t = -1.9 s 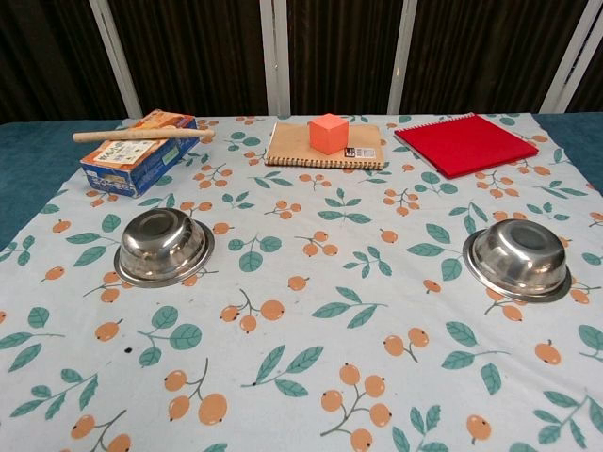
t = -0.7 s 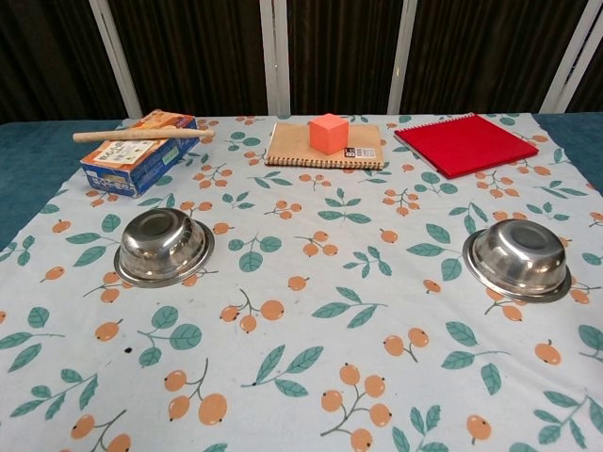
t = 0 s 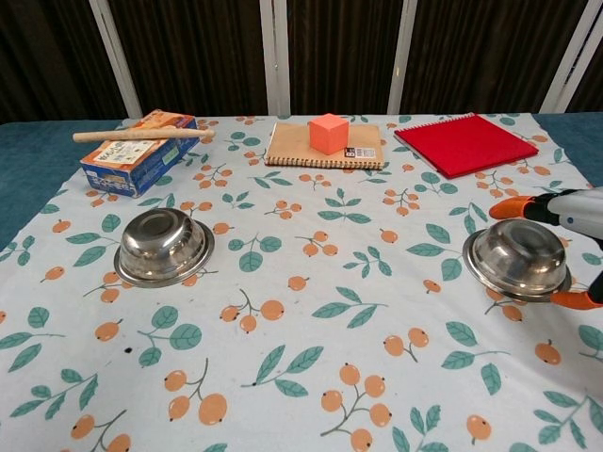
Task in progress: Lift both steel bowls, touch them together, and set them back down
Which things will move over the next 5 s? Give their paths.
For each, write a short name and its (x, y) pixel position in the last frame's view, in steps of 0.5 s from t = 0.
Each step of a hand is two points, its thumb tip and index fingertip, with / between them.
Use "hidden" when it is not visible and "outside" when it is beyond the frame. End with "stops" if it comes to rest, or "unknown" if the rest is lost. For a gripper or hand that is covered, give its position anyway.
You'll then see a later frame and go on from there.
steel bowl: (164, 248) (164, 248) (164, 248) (164, 248) (164, 248) (164, 248) (164, 248) (164, 247) (166, 245) (178, 237) (195, 210)
steel bowl: (517, 261) (517, 261) (518, 262) (519, 260) (529, 254) (557, 240) (591, 220) (601, 205) (601, 200) (601, 196) hidden
left robot hand: outside outside outside outside outside (33, 310)/(100, 201) (107, 281)/(166, 181) (149, 275)/(197, 192) (153, 279)/(200, 204) (161, 272)/(207, 200) (178, 249)/(224, 168)
right robot hand: (551, 298)/(490, 213) (545, 281)/(488, 210) (533, 285)/(482, 216) (527, 285)/(480, 219) (537, 279)/(491, 215) (569, 266)/(518, 199) (601, 247)/(564, 180) (601, 231)/(597, 166) outside outside outside

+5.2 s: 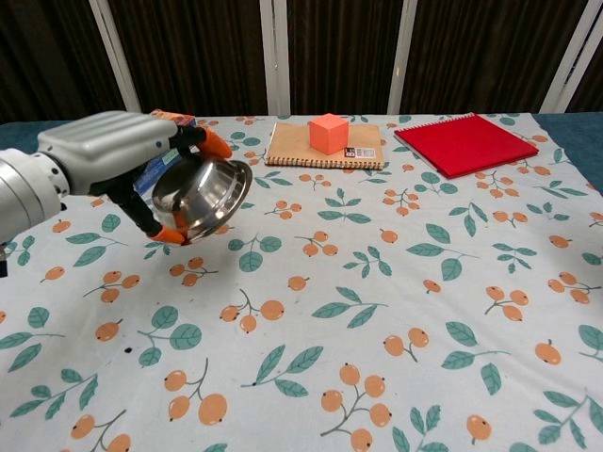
steel bowl: (201, 198) (187, 125) (195, 128) (241, 101) (290, 111) (365, 120) (387, 128) (400, 110) (378, 90) (366, 81) (396, 70)
steel bowl: hidden (601, 137) (559, 81) (524, 87) (498, 105) (470, 100) (470, 103) (473, 97) (517, 84) (513, 82) (457, 78)
left robot hand: (184, 239)/(230, 153) (171, 188)/(218, 55) (179, 197)/(227, 52) (223, 179)/(274, 15) (268, 189)/(325, 24) (333, 206)/(402, 20) (350, 210)/(428, 31) (371, 201)/(445, 8) (343, 182)/(422, 1) (331, 174)/(409, 0) (370, 158)/(440, 0)
right robot hand: outside outside (580, 38)/(579, 80) (559, 46)/(546, 91) (534, 63)/(522, 105) (499, 57)/(492, 100) (497, 48)/(494, 94) (504, 24)/(499, 81) (564, 9)/(543, 69) (565, 10)/(539, 69) (502, 1)/(489, 62)

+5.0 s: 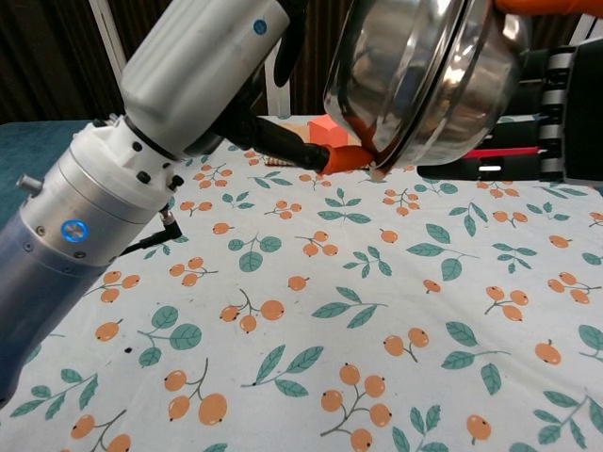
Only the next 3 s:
steel bowl: (399, 69) (397, 98) (314, 84) (226, 176) (228, 246) (229, 274) (237, 285)
steel bowl: (452, 77) (486, 58) (577, 77) (601, 169) (590, 275) (570, 297) (552, 319)
left robot hand: (373, 156)/(443, 0) (358, 201)/(441, 0) (284, 181)/(353, 0) (201, 229)/(267, 119) (201, 289)/(267, 202) (205, 314)/(270, 207) (229, 307)/(267, 200)
right robot hand: (497, 0)/(485, 61) (537, 0)/(516, 47) (601, 9)/(601, 66) (601, 193)/(581, 120) (595, 305)/(554, 224) (582, 326)/(539, 230) (577, 339)/(525, 240)

